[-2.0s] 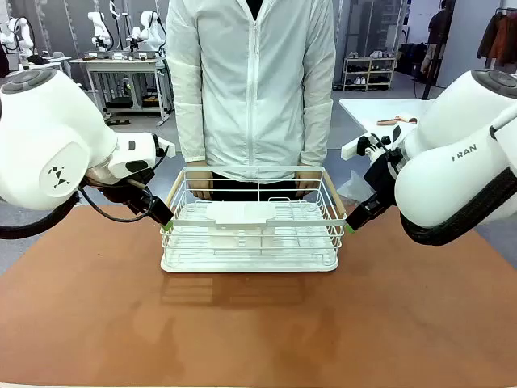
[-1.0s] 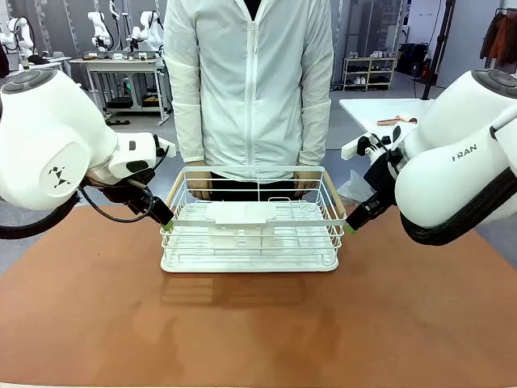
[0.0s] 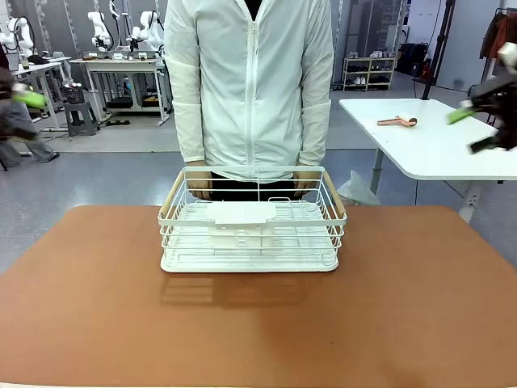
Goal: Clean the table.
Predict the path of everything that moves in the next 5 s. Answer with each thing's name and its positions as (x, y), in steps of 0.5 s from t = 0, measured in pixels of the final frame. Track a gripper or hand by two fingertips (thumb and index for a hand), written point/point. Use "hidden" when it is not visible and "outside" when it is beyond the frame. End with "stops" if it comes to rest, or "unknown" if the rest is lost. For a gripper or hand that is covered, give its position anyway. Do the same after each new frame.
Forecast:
lint roller with pink handle: (400, 120) (400, 120) (400, 120) (400, 120) (400, 120) (400, 120) (400, 120) (401, 115) (393, 92) (334, 96) (257, 116)
hand on the left: (211, 191)/(208, 200) (211, 191)/(208, 200) (211, 191)/(208, 200) (213, 192)/(210, 202) (225, 197)/(221, 206) (265, 193)/(260, 203) (313, 175)/(307, 185) (303, 176)/(296, 186) (299, 169)/(294, 179) (276, 145)/(278, 157) (248, 105)/(251, 119)
hand on the right: (295, 188)/(296, 197) (295, 188)/(296, 197) (294, 188)/(296, 197) (294, 178)/(297, 186) (298, 163)/(302, 170) (337, 141)/(342, 148) (378, 114)/(387, 113) (383, 117)/(391, 120) (384, 99)/(388, 105) (330, 104)/(335, 111) (267, 116)/(263, 131)
robot's left gripper: (60, 111)/(54, 140) outside outside outside stops
robot's right gripper: (454, 151)/(434, 125) outside outside outside stops

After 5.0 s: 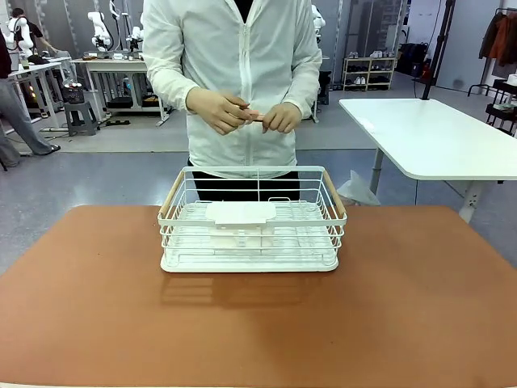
lint roller with pink handle: (257, 116) (274, 117) (296, 129) (352, 123) (395, 120) (392, 126) (388, 130) (382, 131) (383, 132) (386, 132) (389, 133)
hand on the left: (248, 105)/(251, 119) (258, 107)/(258, 116) (280, 126)/(280, 135) (255, 158)/(253, 167) (233, 183)/(230, 193) (229, 182)/(226, 193) (224, 182)/(221, 193) (217, 185)/(214, 194) stops
hand on the right: (267, 116)/(263, 131) (296, 111)/(289, 124) (301, 122)/(293, 135) (359, 114)/(348, 129) (406, 109)/(391, 125) (403, 115)/(387, 131) (399, 120)/(383, 137) (393, 120)/(378, 137) (394, 121)/(379, 137) (398, 122)/(381, 139) (401, 123)/(384, 140)
robot's right gripper: outside outside outside outside outside outside outside outside/(515, 82) (456, 135)/(444, 88) (433, 152)/(421, 107) (417, 150)/(410, 118)

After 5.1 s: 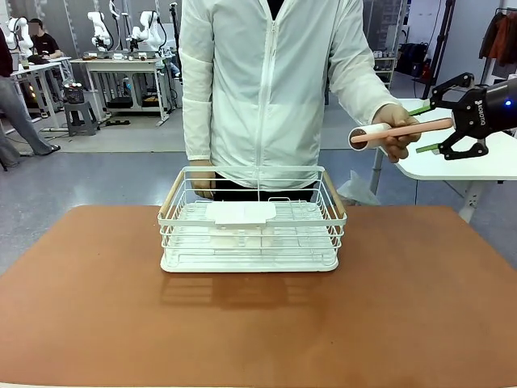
white wire dish rack: (252, 221) (252, 221) (252, 221) (252, 221) (252, 221) (252, 221) (253, 220) (255, 211) (259, 182) (260, 163) (265, 158)
hand on the left: (215, 188)/(212, 198) (215, 188)/(212, 198) (215, 188)/(212, 198) (216, 191)/(212, 200) (213, 193)/(209, 202) (197, 194)/(190, 204) (183, 195)/(168, 208) (191, 188)/(172, 199) (195, 165)/(183, 175) (201, 154)/(189, 163) (205, 149)/(196, 160)
hand on the right: (402, 123)/(385, 140) (406, 124)/(389, 141) (410, 126)/(393, 142) (367, 159)/(362, 171) (332, 186)/(336, 195) (331, 190)/(338, 199) (327, 195)/(342, 206) (316, 192)/(338, 199) (321, 170)/(341, 178) (322, 157)/(336, 167) (324, 150)/(336, 162)
robot's right gripper: (415, 147)/(410, 121) (415, 135)/(414, 129) stops

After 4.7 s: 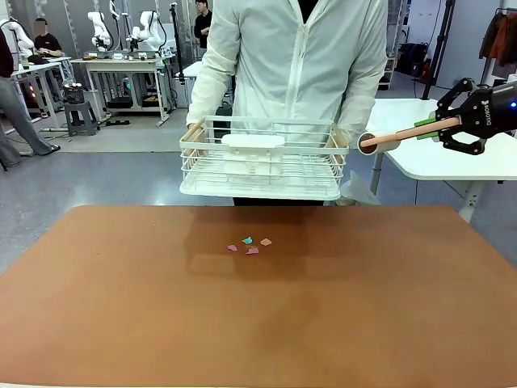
white wire dish rack: (263, 158) (267, 158) (237, 151) (230, 152) (238, 154) (246, 153) stops
lint roller with pink handle: (398, 137) (398, 137) (391, 141) (356, 153) (336, 186) (337, 178) (328, 191) (321, 209) (317, 220) (314, 228) (283, 232)
hand on the left: (203, 150)/(191, 161) (207, 148)/(199, 159) (182, 142)/(175, 152) (184, 146)/(174, 154) (193, 149)/(183, 155) (200, 149)/(189, 155) stops
hand on the right: (326, 154)/(338, 165) (323, 148)/(335, 159) (289, 139)/(298, 149) (281, 143)/(292, 151) (289, 145)/(301, 153) (296, 145)/(307, 153) stops
robot's right gripper: (418, 137)/(417, 127) (418, 137)/(417, 127) (416, 137)/(414, 127) (386, 133)/(380, 125) (351, 173)/(345, 168) (353, 163)/(347, 158) (346, 175)/(340, 170) (335, 197)/(330, 192) (332, 212)/(327, 208) (329, 223)/(324, 218) (314, 223)/(309, 219)

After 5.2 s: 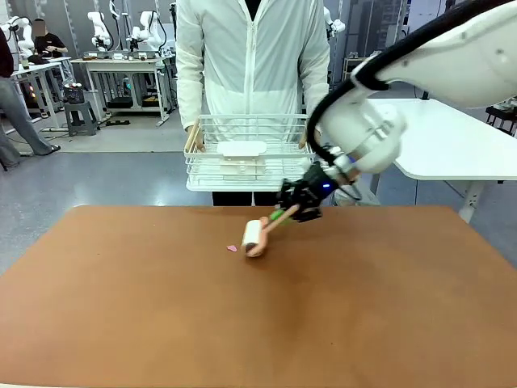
white wire dish rack: (249, 154) (249, 154) (249, 154) (251, 153) (252, 152) (257, 153) (264, 153) (268, 155) (258, 160) (242, 195) (246, 217)
lint roller with pink handle: (263, 233) (202, 234) (211, 218) (309, 193) (411, 205) (448, 213) stops
pink paper scrap: (233, 248) hidden (200, 213) (287, 199) (389, 216) (426, 227) stops
hand on the left: (204, 150)/(193, 157) (204, 150)/(193, 157) (203, 149)/(193, 156) (203, 148)/(193, 155) (205, 147)/(194, 154) (209, 146)/(198, 154) (215, 146)/(205, 154) (222, 148)/(211, 155) (207, 150)/(195, 158) (181, 179)/(167, 189) (172, 192)/(155, 205)
hand on the right: (300, 147)/(311, 154) (300, 147)/(311, 154) (300, 148)/(312, 154) (301, 149)/(312, 155) (302, 149)/(313, 155) (306, 149)/(317, 156) (313, 150)/(324, 157) (319, 152)/(331, 159) (312, 155)/(324, 163) (309, 179)/(322, 192) (313, 188)/(343, 192)
robot's right gripper: (283, 225)/(277, 220) (219, 232)/(212, 227) (219, 227)/(213, 223) (290, 179)/(283, 173) (461, 192)/(451, 188) (469, 198)/(458, 195) stops

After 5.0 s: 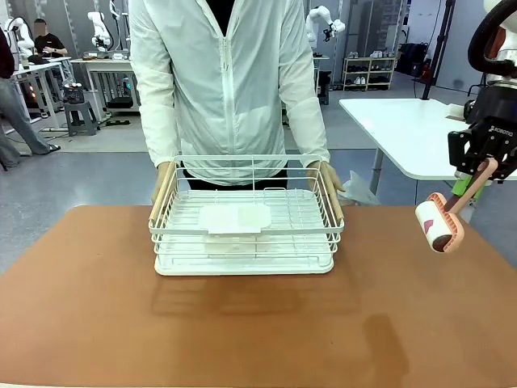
lint roller with pink handle: (450, 212) (450, 212) (450, 212) (447, 210) (439, 205) (416, 200) (403, 208) (404, 224) (405, 229) (408, 234) (408, 250)
orange paper scrap: hidden hidden hidden hidden hidden (409, 209) (408, 220) (410, 235) (410, 240) stops
hand on the left: (172, 192)/(155, 205) (166, 192)/(157, 202) (192, 185)/(189, 195) (220, 179)/(218, 189) (217, 181)/(215, 190) (209, 183)/(206, 192) (205, 184)/(202, 194) (208, 185)/(205, 195) stops
hand on the right: (313, 188)/(343, 192) (316, 186)/(334, 193) (324, 180)/(332, 187) (327, 175)/(332, 181) (322, 175)/(328, 182) (293, 179)/(296, 188) (284, 185)/(287, 193) (290, 184)/(294, 192) stops
robot's right gripper: (470, 198)/(459, 195) (470, 198)/(459, 195) (470, 198)/(459, 195) (470, 198)/(459, 195) (468, 196)/(457, 193) (421, 179)/(412, 175) (407, 197)/(404, 192) (407, 214)/(404, 209) (408, 218)/(406, 213) (420, 231)/(407, 208) (442, 236)/(426, 212)

